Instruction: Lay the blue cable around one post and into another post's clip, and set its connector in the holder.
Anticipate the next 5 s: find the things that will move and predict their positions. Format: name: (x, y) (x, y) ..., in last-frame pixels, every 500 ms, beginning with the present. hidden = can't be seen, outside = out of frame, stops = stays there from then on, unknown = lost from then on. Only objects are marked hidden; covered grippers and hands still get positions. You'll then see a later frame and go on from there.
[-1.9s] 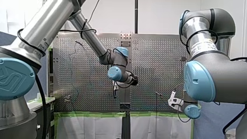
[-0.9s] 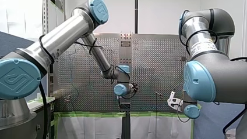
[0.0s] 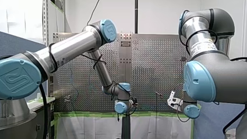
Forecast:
robot's left gripper: (136, 101) (135, 112) (133, 121) (133, 112) (132, 109) (131, 110) (129, 109) (129, 109) (131, 110) stops

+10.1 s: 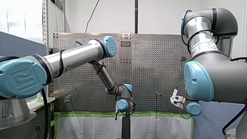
blue cable: (155, 103) (155, 103) (155, 103) (155, 104) (155, 104) (155, 104) (155, 104) (157, 104) (158, 103) (160, 103) (162, 103)
robot's left gripper: (135, 107) (134, 107) (133, 108) (132, 108) (131, 108) (131, 108) (132, 108) (136, 106) (140, 101) (142, 101) (145, 101)
robot's right gripper: (182, 101) (182, 101) (182, 101) (181, 101) (181, 101) (181, 101) (181, 101) (183, 101) (187, 100) (190, 99) (190, 98)

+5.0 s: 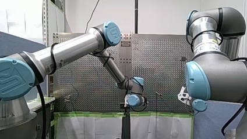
robot's left gripper: (145, 101) (148, 102) (150, 100) (148, 98) (148, 99) (147, 102) (150, 100) (149, 97) (146, 96) (146, 98) (147, 101)
robot's right gripper: (190, 98) (191, 97) (193, 96) (191, 95) (191, 96) (191, 98) (192, 95) (193, 91) (194, 92) (195, 97) (195, 103)

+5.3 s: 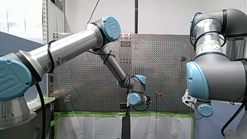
blue cable: (166, 104) (166, 100) (165, 98) (164, 98) stops
robot's left gripper: (149, 101) (151, 94) (150, 93) (145, 96) (144, 98) (145, 96) (144, 94) (143, 94) (144, 98) (144, 96) (143, 96)
robot's right gripper: (195, 100) (194, 93) (194, 93) (194, 92) (194, 92) (195, 91) (195, 91) (195, 90) stops

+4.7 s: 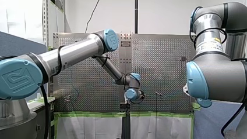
robot's left gripper: (143, 95) (144, 97) (144, 95) (144, 94) (144, 93) (144, 92) (143, 92) (140, 91) (140, 90) (139, 89) (140, 93)
robot's right gripper: (195, 89) (193, 88) (192, 90) (192, 89) (192, 90) (192, 88) (192, 87) (192, 87) (192, 84) stops

